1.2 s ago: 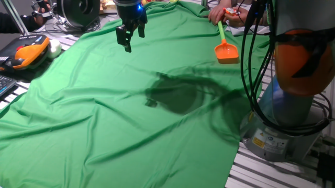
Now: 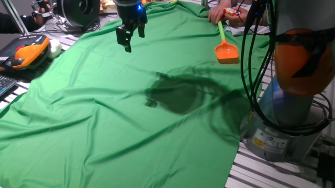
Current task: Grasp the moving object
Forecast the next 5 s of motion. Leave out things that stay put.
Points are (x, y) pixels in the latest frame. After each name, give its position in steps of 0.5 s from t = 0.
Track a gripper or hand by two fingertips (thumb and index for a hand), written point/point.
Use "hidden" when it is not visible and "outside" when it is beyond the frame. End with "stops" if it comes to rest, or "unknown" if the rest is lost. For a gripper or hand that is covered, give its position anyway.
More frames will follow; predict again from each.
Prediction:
orange and white toy vehicle: (230, 12) (232, 14) (234, 21) (221, 28) (187, 49) (158, 68) (154, 72) (156, 76) (157, 83) (158, 88) (158, 88)
orange toy shovel with green handle: (225, 45) (226, 39) (230, 20) (222, 23) (192, 45) (166, 62) (164, 61) (185, 45) (231, 23) (255, 14) (249, 18)
human hand on the left: (221, 21)/(216, 25) (220, 15)/(215, 18) (221, 1)/(216, 4) (222, 3)/(217, 5) (203, 20)/(197, 21) (187, 33)/(180, 34) (184, 25)/(177, 27) (197, 14)/(191, 15) (223, 9)/(217, 11) (234, 13)/(230, 16) (232, 13)/(227, 17)
human hand on the right: (233, 9)/(225, 15) (234, 10)/(226, 16) (232, 15)/(225, 20) (220, 22)/(214, 26) (225, 18)/(219, 22) (229, 15)/(223, 19) (228, 15)/(222, 19) (229, 15)/(224, 19) (230, 16)/(224, 20) (229, 17)/(222, 22) (229, 17)/(222, 22)
operator's hand with black sleeve: (42, 10)/(48, 5) (42, 10)/(48, 5) (42, 10)/(48, 5) (42, 10)/(48, 5) (42, 11)/(48, 6) (38, 10)/(45, 6) (26, 6)/(33, 6) (27, 4)/(35, 3) (30, 7)/(41, 2) (30, 9)/(40, 3) (31, 10)/(41, 4)
gripper: (129, 50)/(142, 37) (129, 50)/(142, 37) (129, 50)/(142, 37) (132, 51)/(140, 39) (136, 49)/(138, 43) (137, 46)/(137, 46) (137, 46)/(137, 46) (137, 48)/(138, 45) (140, 59)/(145, 50) (138, 79)/(149, 63) (135, 90)/(145, 73)

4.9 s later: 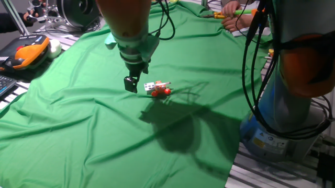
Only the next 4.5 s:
orange and white toy vehicle: (158, 88) (158, 88) (155, 88) (146, 88) (145, 90) (144, 89) (142, 85) (141, 82) (140, 77) (140, 74)
orange toy shovel with green handle: (255, 14) (227, 34) (188, 76) (206, 61) (229, 45) (228, 38) (231, 35) (231, 43) (233, 44) (235, 44)
human hand on the left: (234, 13)/(230, 16) (223, 17)/(216, 20) (202, 45)/(195, 48) (211, 35)/(205, 38) (224, 24)/(218, 27) (223, 20)/(217, 24) stops
operator's hand with black sleeve: (31, 10)/(41, 4) (31, 10)/(40, 3) (21, 5)/(31, 7) (23, 6)/(32, 5) (25, 7)/(34, 3) (27, 8)/(37, 3) (23, 6)/(31, 4) (21, 5)/(27, 3) (19, 4)/(26, 4) (18, 4)/(25, 5)
gripper: (135, 90)/(145, 73) (135, 90)/(145, 73) (134, 90)/(145, 73) (137, 89)/(147, 73) (138, 96)/(148, 81) (142, 97)/(149, 84) (139, 93)/(146, 80) (136, 90)/(144, 77) (135, 84)/(143, 71) (135, 82)/(143, 69)

